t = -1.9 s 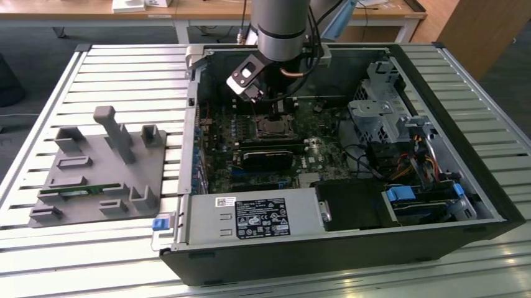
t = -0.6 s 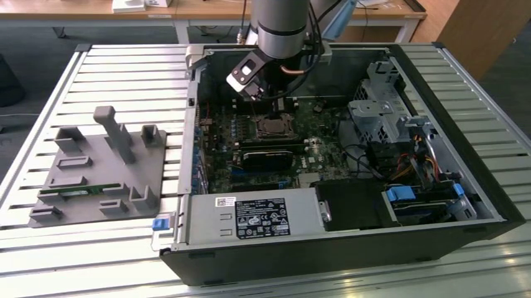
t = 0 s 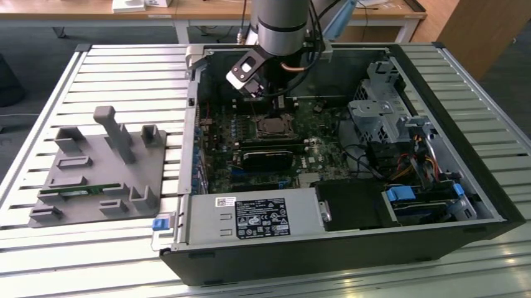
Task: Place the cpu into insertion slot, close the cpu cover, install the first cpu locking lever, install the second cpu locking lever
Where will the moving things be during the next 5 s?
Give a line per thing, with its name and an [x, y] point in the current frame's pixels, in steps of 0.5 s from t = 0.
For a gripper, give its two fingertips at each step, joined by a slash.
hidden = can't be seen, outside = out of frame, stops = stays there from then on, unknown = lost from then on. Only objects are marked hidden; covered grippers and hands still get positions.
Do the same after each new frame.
gripper: [275, 122]/[275, 121] [275, 118]/[275, 117] [275, 112]/[275, 112] [276, 106]/[276, 106] [277, 101]/[277, 101] stops

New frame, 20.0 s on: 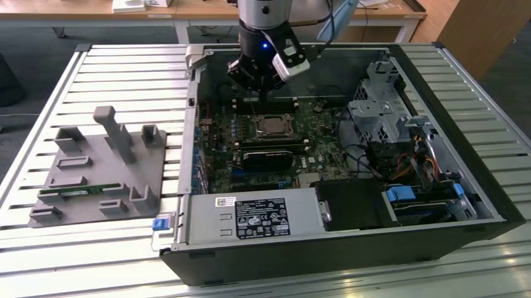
gripper: [263, 107]/[263, 107] [261, 107]/[260, 107] [257, 108]/[257, 108] [253, 108]/[252, 108] [249, 108]/[248, 108] [244, 108]/[243, 109] [242, 106]/[242, 106] [242, 105]/[242, 105] [244, 104]/[244, 104] [249, 104]/[249, 104] [258, 104]/[258, 104]

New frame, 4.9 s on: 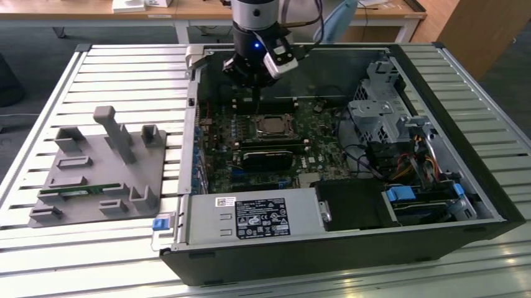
metal CPU locking lever: [258, 106] [262, 107] [265, 108] [265, 108] [265, 108] [265, 108] [265, 108] [266, 109] stops
gripper: [256, 104]/[256, 104] [264, 103]/[264, 104] [264, 103]/[264, 103] [265, 102]/[264, 102] [265, 104]/[265, 104] [267, 105]/[267, 105] [268, 106]/[268, 106] [270, 107]/[270, 107] [273, 108]/[273, 108] [276, 109]/[276, 109] [277, 111]/[277, 111]

